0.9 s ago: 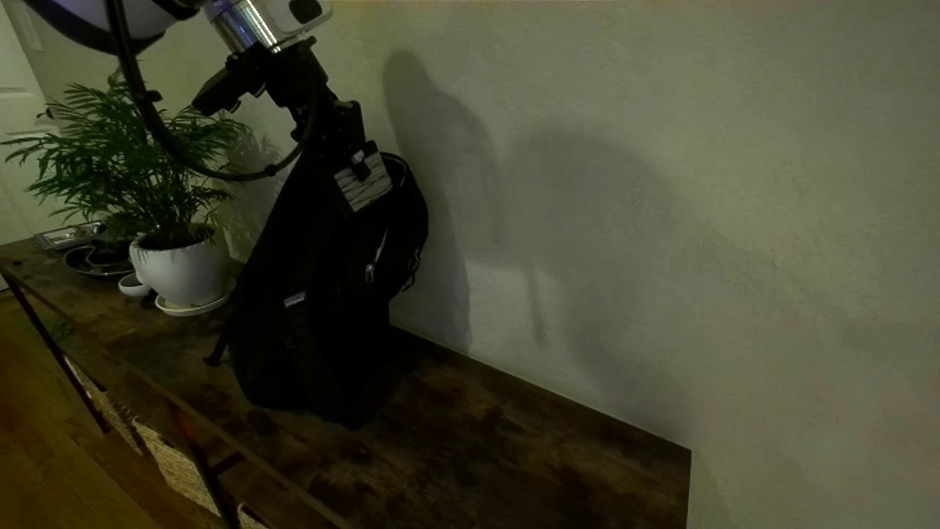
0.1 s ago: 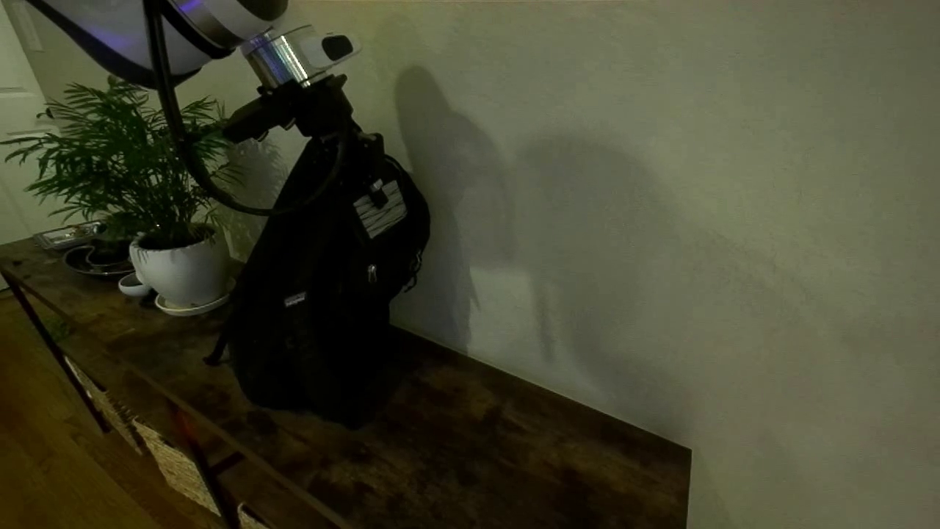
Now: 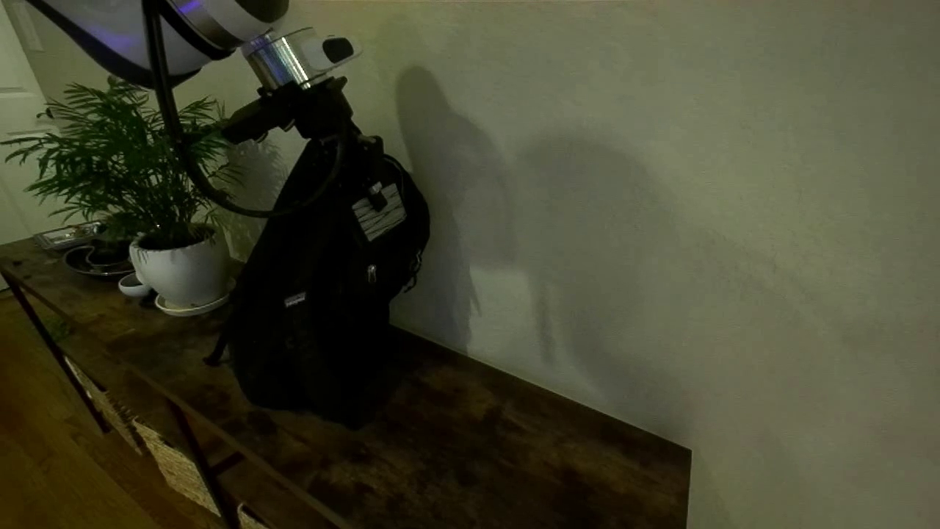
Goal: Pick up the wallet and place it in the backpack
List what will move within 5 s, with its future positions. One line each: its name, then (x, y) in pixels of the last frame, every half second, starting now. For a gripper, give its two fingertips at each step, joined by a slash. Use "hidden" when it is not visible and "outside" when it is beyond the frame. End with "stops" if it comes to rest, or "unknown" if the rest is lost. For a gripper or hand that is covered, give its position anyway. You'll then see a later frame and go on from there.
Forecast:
striped gray and black wallet: (378, 212) (361, 262) (346, 267) (331, 227) (325, 193) (339, 177) (367, 195) (380, 195) (392, 201) (399, 206) hidden
black robot gripper: (379, 207)/(370, 204) (366, 256)/(358, 253) (354, 261)/(346, 256) (340, 223)/(334, 218) (336, 190)/(329, 186) (347, 174)/(339, 171) (372, 192)/(362, 191) (386, 192)/(375, 192) (399, 197)/(389, 197) (400, 222)/(391, 221) (382, 262)/(373, 260)

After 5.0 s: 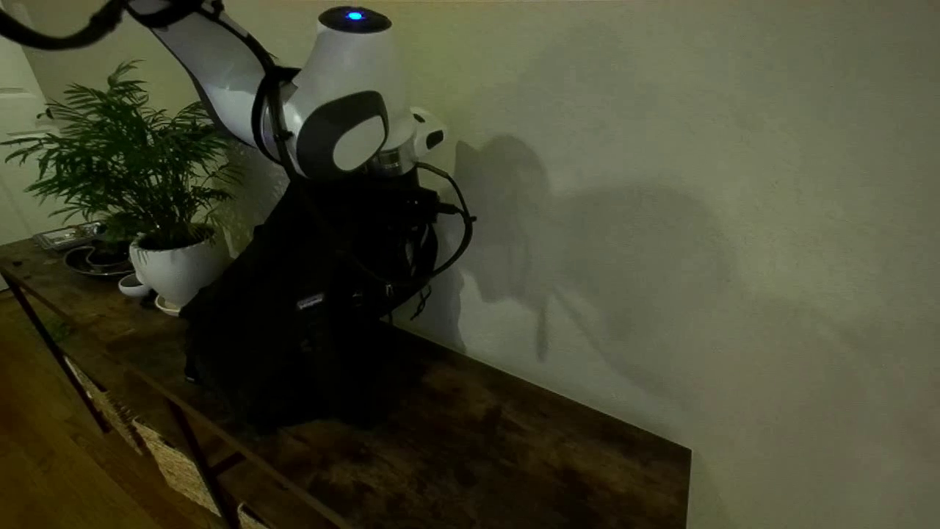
black backpack: (308, 295) (297, 297) (284, 298) (262, 297) (247, 297) (239, 297) (238, 297) (240, 297) (247, 303) stops
black robot gripper: (382, 262)/(373, 260) (355, 279)/(346, 277) (331, 284)/(322, 281) (304, 281)/(296, 277) (292, 282)/(276, 273) (302, 289)/(264, 267) (309, 286)/(256, 256) (335, 262)/(278, 239) (355, 225)/(298, 209) (366, 198)/(311, 187) (365, 241)/(303, 231)

